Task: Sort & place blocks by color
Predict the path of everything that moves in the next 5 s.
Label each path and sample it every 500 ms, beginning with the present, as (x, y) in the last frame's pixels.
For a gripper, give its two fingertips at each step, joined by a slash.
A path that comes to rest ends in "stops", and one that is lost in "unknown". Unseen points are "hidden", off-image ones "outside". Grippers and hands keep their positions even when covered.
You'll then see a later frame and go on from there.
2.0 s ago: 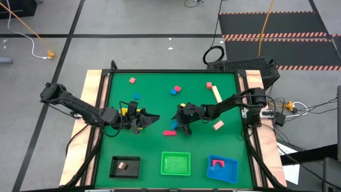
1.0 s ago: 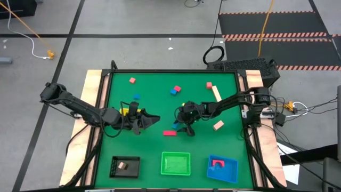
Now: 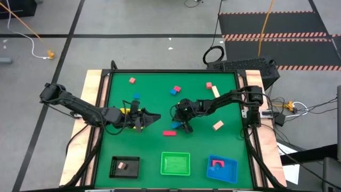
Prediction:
blue triangular block: (176, 125) (178, 125) (179, 125) (179, 125) (179, 125) (180, 126) (182, 127) (183, 128) (179, 148) (176, 156) (173, 159)
robot's left gripper: (161, 116)/(161, 117) (161, 116)/(161, 118) (161, 116)/(161, 118) (161, 117)/(161, 118) (161, 117)/(161, 118) (161, 118)/(161, 119) (161, 117)/(161, 119) (161, 116)/(162, 117) (161, 109)/(162, 110) (162, 112)/(163, 113) (161, 118)/(162, 120)
robot's right gripper: (176, 129)/(173, 121) (175, 126)/(175, 123) (174, 124)/(174, 122) (179, 126)/(180, 119) (180, 129)/(180, 120) (180, 129)/(180, 120) (182, 126)/(182, 125) (183, 128)/(183, 127) (178, 153)/(178, 151) (177, 166)/(177, 165) (174, 171)/(173, 168)

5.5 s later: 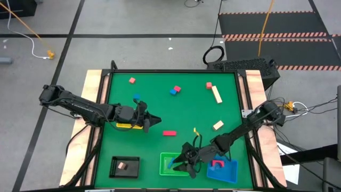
robot's left gripper: (161, 119)/(162, 121) (159, 107)/(161, 108) (154, 88)/(156, 89) (148, 68)/(150, 69) (137, 71)/(139, 72) (135, 78)/(137, 79) (135, 75)/(138, 76) (135, 75)/(137, 76) (132, 77)/(134, 78) (133, 79)/(134, 79) (128, 77)/(131, 77)
robot's right gripper: (173, 168)/(173, 162) (183, 145)/(184, 138) (194, 126)/(195, 119) (191, 104)/(193, 97) (195, 80)/(200, 75) (199, 69)/(204, 64) (198, 67)/(203, 63) (198, 68)/(204, 64) (198, 68)/(204, 64) (199, 69)/(204, 65) (201, 76)/(206, 72)

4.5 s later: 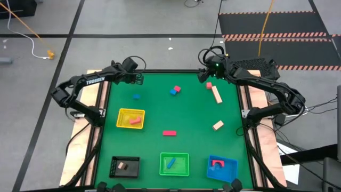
robot's left gripper: (133, 79)/(134, 79) (128, 77)/(131, 77) (127, 81)/(134, 81) (129, 81)/(136, 81) (130, 78)/(137, 79) (132, 80)/(136, 80) (137, 78)/(140, 78) (143, 100)/(145, 102) (134, 129)/(137, 131) (129, 120)/(132, 122) (127, 115)/(134, 116)
robot's right gripper: (199, 69)/(204, 65) (201, 76)/(206, 72) (200, 75)/(205, 71) (200, 75)/(205, 71) (201, 74)/(206, 71) (201, 74)/(206, 71) (201, 74)/(206, 71) (201, 74)/(206, 71) (201, 74)/(206, 71) (198, 77)/(203, 73) (198, 77)/(203, 73)

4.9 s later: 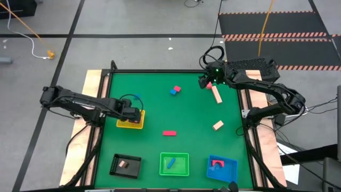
robot's left gripper: (127, 116)/(133, 117) (136, 113)/(141, 114) (152, 109)/(155, 110) (153, 109)/(157, 109) (153, 108)/(157, 109) (153, 108)/(157, 109) (153, 106)/(156, 107) stops
robot's right gripper: (198, 77)/(203, 73) (195, 81)/(199, 77) (182, 87)/(186, 83) (176, 91)/(179, 86) (177, 87)/(181, 82) (176, 89)/(180, 83) (176, 93)/(179, 87) (176, 90)/(180, 84) stops

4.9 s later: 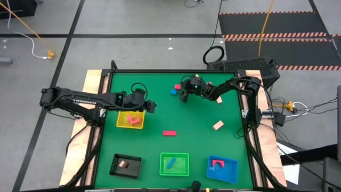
red cube: (177, 87) (177, 87) (177, 87) (177, 87) (177, 87) (186, 89) (211, 122) (224, 155) (223, 169) stops
robot's left gripper: (153, 104)/(156, 105) (153, 104)/(156, 105) (153, 105)/(156, 105) (153, 105)/(156, 105) (153, 105)/(156, 105) (152, 98)/(155, 99) (154, 90)/(157, 91) (155, 93)/(158, 94) (156, 97)/(159, 98) (155, 100)/(158, 101) (159, 119)/(160, 124)
robot's right gripper: (176, 89)/(179, 83) (175, 89)/(178, 83) (175, 90)/(178, 84) (175, 90)/(177, 85) (176, 88)/(177, 85) (185, 91)/(186, 89) (212, 125)/(214, 122) (230, 161)/(230, 158) (224, 171)/(223, 166) (219, 170)/(216, 163) (215, 164)/(212, 157)

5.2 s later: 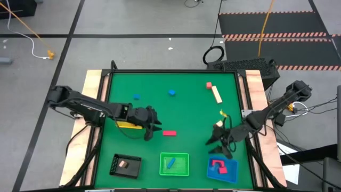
long red block: (169, 133) (169, 133) (169, 133) (169, 133) (169, 133) (169, 133) (174, 128) (182, 121) (182, 118) (190, 126) (200, 137)
robot's left gripper: (162, 124)/(162, 129) (165, 130)/(165, 135) (166, 130)/(166, 137) (167, 127)/(166, 137) (166, 129)/(166, 138) (166, 131)/(166, 137) (171, 127)/(171, 131) (179, 119)/(179, 123) (180, 116)/(180, 120) stops
robot's right gripper: (208, 152)/(206, 145) (201, 138)/(200, 130) (200, 134)/(200, 127) (199, 130)/(199, 123) (198, 128)/(199, 121) (198, 128)/(199, 121) (197, 125)/(200, 121) (190, 120)/(193, 120) (181, 116)/(183, 117) (181, 117)/(181, 117) (185, 124)/(185, 124)

